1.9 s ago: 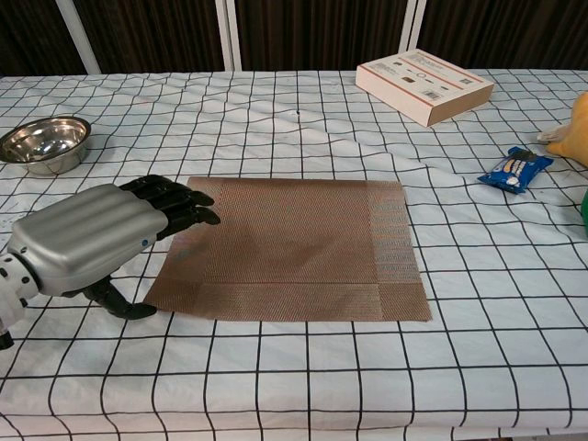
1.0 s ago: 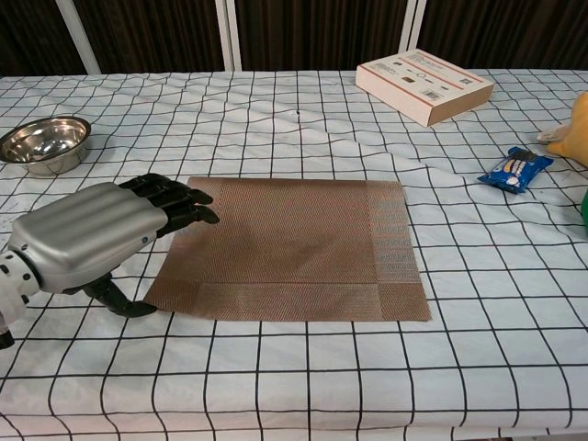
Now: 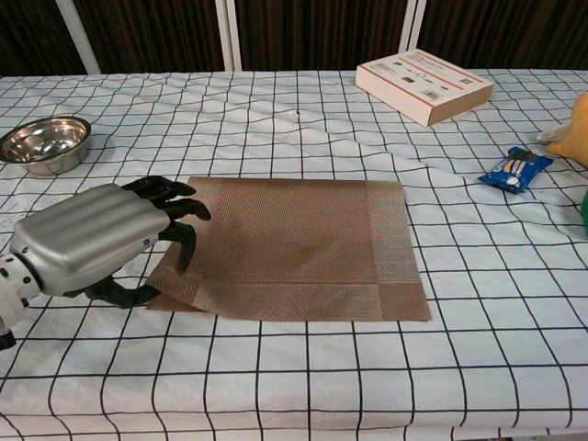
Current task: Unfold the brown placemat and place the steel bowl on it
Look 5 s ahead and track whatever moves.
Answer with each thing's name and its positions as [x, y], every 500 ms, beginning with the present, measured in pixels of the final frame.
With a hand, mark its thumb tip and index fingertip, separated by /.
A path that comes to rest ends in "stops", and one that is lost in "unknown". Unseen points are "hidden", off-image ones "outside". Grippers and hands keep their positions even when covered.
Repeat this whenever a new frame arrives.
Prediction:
brown woven placemat: [291, 250] [291, 250] [288, 251] [286, 257] [284, 262] [287, 216] [278, 200] [277, 212] [277, 219] stops
left robot hand: [162, 289]/[181, 270] [164, 288]/[171, 278] [157, 274]/[163, 267] [156, 262]/[161, 255] [183, 195]/[185, 189] [195, 101]/[192, 91] [186, 59]/[185, 49] [177, 64]/[163, 15] [98, 61]/[86, 3] outside outside

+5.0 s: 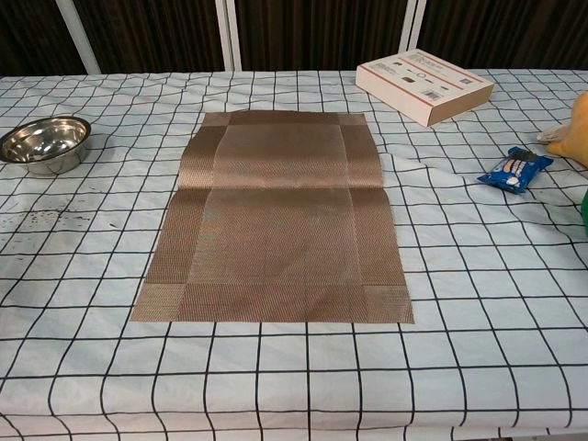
right robot hand: outside [586, 188]/[510, 95] [504, 255]/[417, 150] [460, 302]/[371, 197] [445, 322]/[359, 218] [427, 327]/[350, 220] [414, 327]/[342, 221] [399, 321]/[331, 218] [386, 303]/[331, 222] [374, 282]/[360, 257] [371, 271]/[367, 267]

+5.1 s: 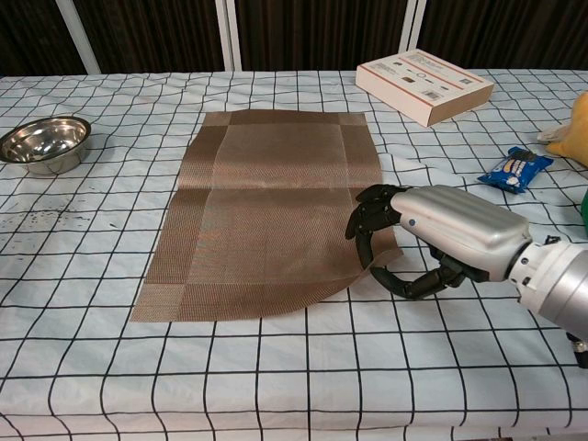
brown woven placemat: [275, 216] [277, 221] [289, 232] [341, 222] [427, 194] [447, 186] [447, 199] [441, 209] stops
left robot hand: outside outside outside outside outside outside outside outside outside [28, 135]/[61, 35] [153, 163]/[213, 70]
right robot hand: [371, 269]/[367, 267] [378, 276]/[372, 276] [411, 268]/[402, 268] [503, 173]/[494, 178] [571, 82]/[562, 88] [550, 44]/[545, 52] outside outside outside outside outside

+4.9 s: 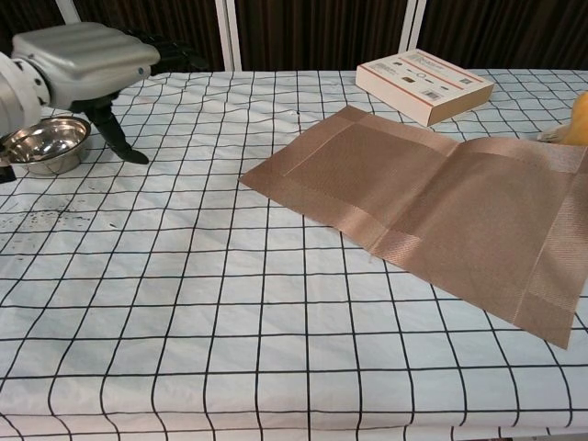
left robot hand: [147, 162]/[208, 65] [179, 166]/[234, 88] [209, 178]/[260, 107] [226, 183]/[276, 115] [239, 185]/[291, 119] [242, 186]/[293, 122] [243, 186]/[291, 129] [259, 179]/[307, 124] [257, 182]/[304, 130] [254, 179]/[286, 142] [261, 175]/[275, 160]

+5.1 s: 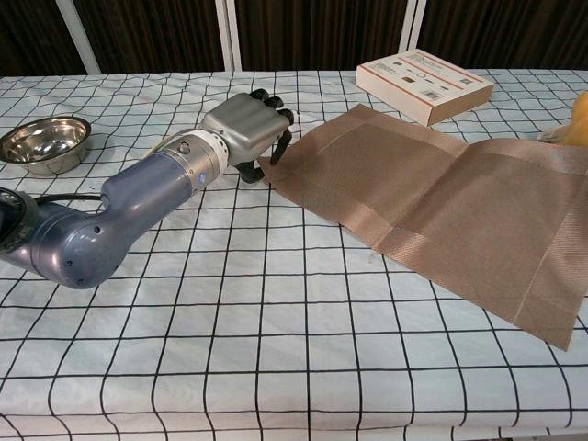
brown woven placemat: [447, 209] [447, 209] [434, 209] [399, 217] [394, 245] [363, 263] [353, 273] [351, 285] [349, 293] [341, 297] [339, 298]
left robot hand: [263, 175]/[273, 164] [269, 163]/[273, 161] [254, 152]/[259, 150] [215, 153]/[220, 152] [195, 214]/[203, 214] [150, 252]/[159, 254] [138, 271]/[146, 272] [133, 312]/[145, 312] [125, 338]/[147, 329] [100, 340]/[204, 276] [65, 235]/[136, 168]

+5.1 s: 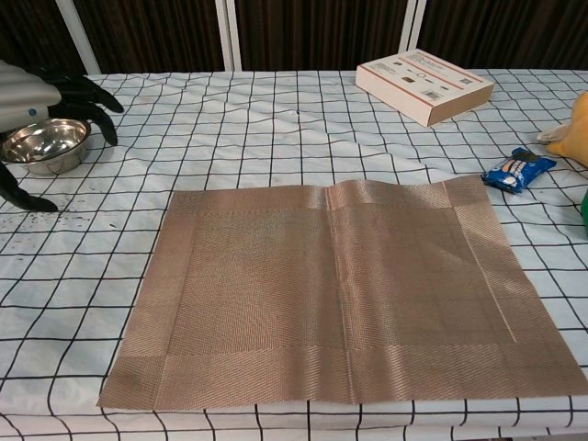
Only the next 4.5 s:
steel bowl: [45, 145] [45, 145] [45, 145] [45, 145] [63, 141] [115, 115] [240, 114] [336, 208] [329, 235] [328, 241]
left robot hand: [57, 209]/[115, 144] [0, 147]/[11, 108] [0, 170]/[17, 141] [33, 172]/[43, 152] [43, 162]/[48, 153] [88, 132]/[92, 125] [204, 132]/[210, 125] [289, 226]/[301, 213] [266, 270]/[312, 222] [200, 214]/[258, 129]

